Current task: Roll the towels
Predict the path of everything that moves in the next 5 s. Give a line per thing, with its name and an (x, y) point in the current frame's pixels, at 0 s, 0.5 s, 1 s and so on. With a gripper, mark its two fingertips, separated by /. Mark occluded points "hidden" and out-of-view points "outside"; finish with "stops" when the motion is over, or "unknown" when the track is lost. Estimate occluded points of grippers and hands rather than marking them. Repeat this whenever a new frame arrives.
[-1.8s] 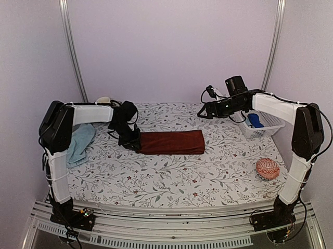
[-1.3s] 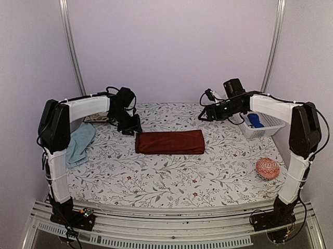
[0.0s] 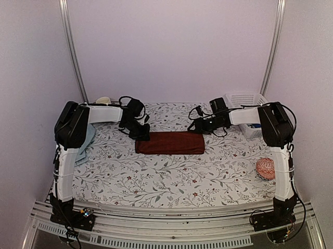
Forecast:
dark red towel: (170, 143) (169, 142) (169, 142) (169, 142) (169, 142) (169, 142) (168, 142) (165, 142) (162, 143) (160, 143) (159, 143)
robot's left gripper: (148, 140)/(148, 140) (144, 137)/(148, 138) (137, 128)/(151, 128) (149, 138)/(156, 138) (148, 149)/(153, 149) (147, 149)/(153, 149) (145, 148)/(151, 148) (144, 148)/(150, 148) (139, 149)/(148, 149) (128, 141)/(143, 141) (129, 138)/(145, 134)
robot's right gripper: (188, 130)/(195, 131) (189, 129)/(197, 130) (191, 122)/(198, 122) (190, 138)/(196, 139) (193, 149)/(199, 150) (194, 150)/(201, 151) (191, 137)/(197, 137) (193, 147)/(200, 148) (194, 144)/(200, 146) (192, 130)/(199, 132) (194, 128)/(201, 130)

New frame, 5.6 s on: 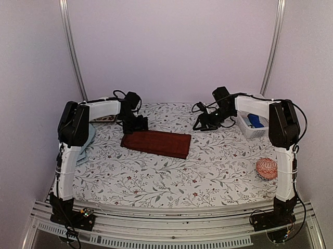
dark red towel: (157, 144) (163, 142) (172, 142) (172, 142) (173, 142) (175, 141) (177, 139) stops
robot's left gripper: (133, 133)/(148, 130) (149, 124)/(162, 123) (166, 122)/(179, 121) (144, 112)/(160, 109) (138, 137)/(153, 132) (156, 127)/(168, 121) (165, 123)/(176, 117) (134, 105)/(148, 106) (146, 117)/(154, 131) (159, 139)/(160, 158) (164, 150)/(164, 166)
robot's right gripper: (194, 129)/(201, 130) (200, 131)/(207, 133) (204, 127)/(211, 128) (202, 127)/(209, 127) (201, 126)/(209, 126) (202, 127)/(210, 127) (207, 126)/(216, 125) (211, 109)/(225, 99) (209, 132)/(217, 114) (196, 154)/(197, 133) (188, 164)/(187, 145)

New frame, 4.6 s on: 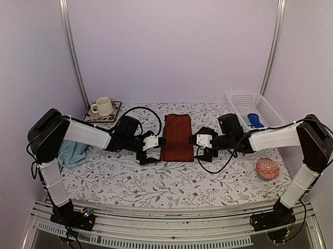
robot's left gripper: (160, 142)/(160, 162) (164, 151)/(164, 166) (165, 149)/(165, 161) (166, 149)/(166, 161) (165, 152)/(164, 168) (167, 156)/(166, 170) (167, 160)/(167, 167) (168, 164)/(168, 164) (166, 160)/(166, 160) (168, 160)/(168, 160) (167, 157)/(167, 157)
robot's right gripper: (193, 157)/(194, 136) (188, 164)/(187, 145) (188, 166)/(188, 150) (188, 160)/(188, 154) (188, 160)/(188, 159) (187, 162)/(187, 162) (187, 161)/(187, 160) (189, 166)/(188, 154) (192, 169)/(191, 153) (187, 167)/(187, 155) (188, 165)/(188, 153)

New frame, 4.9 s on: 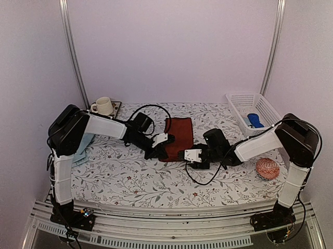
robot's left gripper: (167, 157)/(167, 157) (167, 157)/(167, 157) (165, 151)/(166, 158) (163, 145)/(165, 157) (164, 140)/(166, 152) (167, 141)/(168, 152) (171, 145)/(172, 155) (166, 148)/(167, 153) (159, 145)/(161, 152) (157, 152)/(157, 160) (164, 151)/(164, 162)
robot's right gripper: (188, 165)/(188, 152) (187, 158)/(187, 154) (188, 160)/(188, 159) (190, 154)/(191, 153) stops

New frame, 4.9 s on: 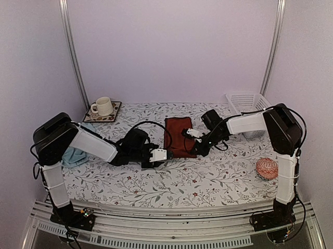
dark red towel: (180, 138) (180, 138) (180, 138) (180, 139) (179, 139) (178, 141) (177, 141) (177, 141) (177, 143) (178, 149) (177, 150)
robot's left gripper: (163, 152)/(163, 162) (170, 150)/(169, 161) (170, 155)/(170, 157) (172, 157)/(172, 158) (172, 157)/(172, 157) (169, 159)/(169, 159) (169, 158)/(169, 159) (168, 159)/(168, 159) (166, 161)/(166, 162) (164, 167)/(164, 167) (162, 163)/(162, 170)
robot's right gripper: (192, 153)/(192, 153) (192, 153)/(192, 152) (192, 153)/(193, 151) (197, 158)/(202, 147) (199, 169)/(199, 153) (194, 163)/(193, 146) (190, 168)/(188, 151) (188, 161)/(188, 152) (187, 160)/(186, 159) (186, 167)/(186, 166) (189, 169)/(189, 168)

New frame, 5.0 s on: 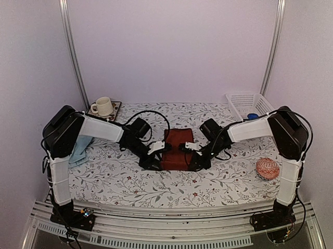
robot's left gripper: (162, 163)/(161, 170) (151, 152)/(153, 167) (162, 153)/(161, 170) (165, 157)/(164, 170) (165, 159)/(164, 165) (167, 165)/(166, 165) (167, 162)/(167, 162) (168, 163)/(168, 163) (168, 163)/(167, 164) stops
robot's right gripper: (189, 169)/(189, 168) (188, 167)/(188, 166) (187, 165)/(187, 165) (188, 164)/(188, 163) (187, 164)/(188, 163) (189, 163)/(192, 156) (200, 167)/(201, 152) (195, 169)/(193, 151) (197, 161)/(196, 141) (192, 170)/(190, 152) (188, 166)/(187, 153)

